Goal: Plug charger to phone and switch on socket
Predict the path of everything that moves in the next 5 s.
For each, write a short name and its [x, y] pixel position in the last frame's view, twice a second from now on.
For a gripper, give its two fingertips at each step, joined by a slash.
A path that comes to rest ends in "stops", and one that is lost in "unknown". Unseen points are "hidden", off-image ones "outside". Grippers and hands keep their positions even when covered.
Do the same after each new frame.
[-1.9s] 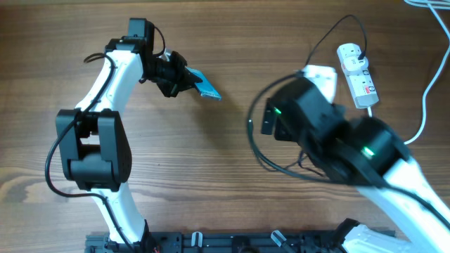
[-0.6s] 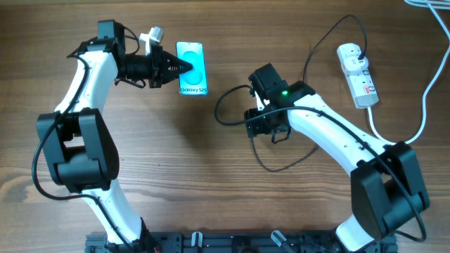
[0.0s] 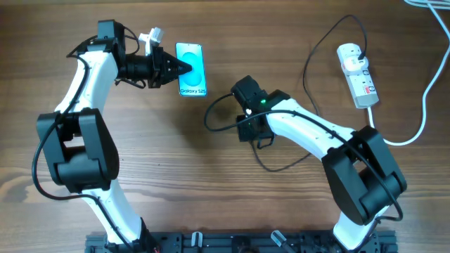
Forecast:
blue-screen Galaxy phone: [191, 70] [191, 70] [191, 70] [191, 70] [191, 70] [191, 70] [191, 70] [191, 70] [191, 70] [200, 63] [231, 72]
robot's left gripper: [190, 70]/[190, 69] [190, 70]/[190, 70] [190, 70]/[190, 70] [190, 70]/[190, 70] [190, 70]/[190, 70] [190, 70]/[190, 70] [190, 70]/[190, 70] [190, 70]/[190, 70] [190, 70]/[190, 70] [200, 63]/[200, 63] [231, 71]/[231, 71]
robot's right gripper: [244, 134]/[259, 132] [247, 132]/[257, 131] [248, 132]/[257, 131] [251, 131]/[256, 131] [253, 132]/[254, 132] [248, 135]/[260, 134] [252, 136]/[256, 136] [251, 134]/[255, 134] [253, 134]/[253, 134] [250, 122]/[250, 121] [238, 135]/[238, 135]

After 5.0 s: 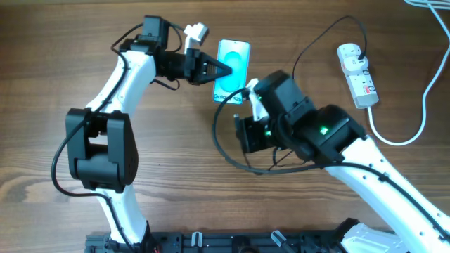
blue-screen Galaxy phone: [231, 72] [236, 57] [231, 60] stops
black charger cable plug: [237, 122] [233, 119] hidden [224, 110] [223, 109] [224, 105] stops
robot's left gripper: [231, 71]/[231, 71] [235, 57]/[235, 57] [230, 59]/[230, 59] [228, 63]/[228, 63] stops
robot's right gripper: [238, 135]/[238, 135] [234, 134]/[235, 134] [235, 124]/[236, 124] [225, 123]/[225, 123] [224, 122]/[225, 122] [225, 117]/[225, 117] stops

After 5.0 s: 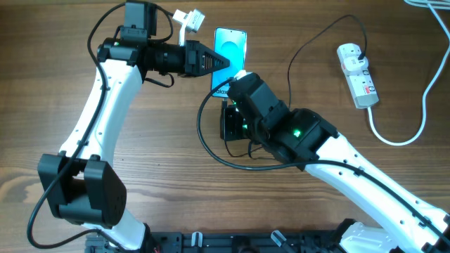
blue-screen Galaxy phone: [229, 63] [230, 63] [229, 65] [228, 66] [228, 66] [227, 66] [225, 68] [222, 74] [219, 80] [222, 86] [226, 92]
black charger cable plug: [224, 104] [225, 104] [224, 105] [223, 106] [223, 106] [223, 105] [222, 107] [219, 111] [216, 116] [221, 120] [227, 123]
robot's left gripper: [227, 64]/[227, 64] [228, 64]/[228, 64] [228, 64]/[228, 64] [227, 67]/[227, 67] [226, 68]/[226, 68] [225, 68]/[226, 68] [225, 69]/[225, 69] [225, 69]/[225, 69] [215, 73]/[215, 73] [227, 93]/[228, 93] [223, 94]/[223, 94]
robot's right gripper: [224, 117]/[224, 117] [224, 117]/[224, 117] [224, 117]/[225, 116] [224, 119]/[224, 118] [222, 117]/[222, 117] [222, 116]/[223, 116] [221, 108]/[231, 107] [221, 108]/[241, 107] [222, 123]/[255, 122] [258, 109]/[294, 118] [266, 109]/[302, 118]

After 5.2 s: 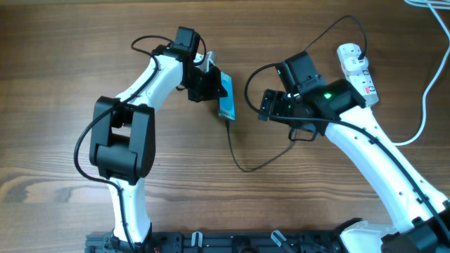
blue-screen Galaxy phone: [226, 95] [231, 92] [234, 94] [239, 97] [246, 98] stops
black charger cable plug: [228, 124] [232, 122] [234, 125] [239, 127] [246, 127] stops
robot's left gripper: [226, 95]/[226, 95] [228, 89]/[228, 88] [233, 93]/[233, 93] [234, 96]/[236, 96] [233, 97]/[236, 96] [210, 88]/[236, 80] [198, 62]/[228, 57] stops
robot's right gripper: [265, 110]/[301, 119] [264, 109]/[300, 118] [263, 107]/[298, 116] [263, 107]/[298, 116] [263, 107]/[298, 115] [298, 95]/[332, 106] [379, 52]/[405, 75] [373, 58]/[397, 83] [385, 59]/[410, 83] [380, 72]/[404, 95] [372, 73]/[396, 95]

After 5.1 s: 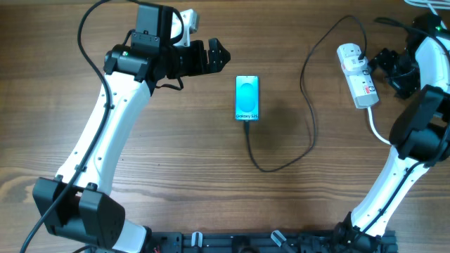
robot's right gripper: [371, 73]/[395, 94] [369, 72]/[394, 92] [369, 71]/[393, 92] [368, 71]/[392, 92] [367, 72]/[391, 92] [364, 74]/[387, 95] [359, 79]/[381, 100] [382, 60]/[408, 87] [363, 77]/[401, 102] [350, 146]/[389, 165] [351, 152]/[389, 175]

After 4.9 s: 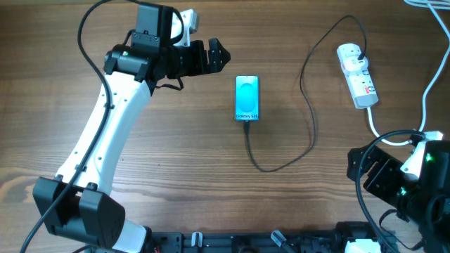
robot's right gripper: [351, 152]/[389, 175] [352, 151]/[389, 174] [355, 138]/[398, 150] [321, 138]/[358, 133] [308, 139]/[342, 128] [310, 137]/[347, 124] [312, 134]/[350, 123] [318, 132]/[355, 127] [321, 131]/[359, 127] stops

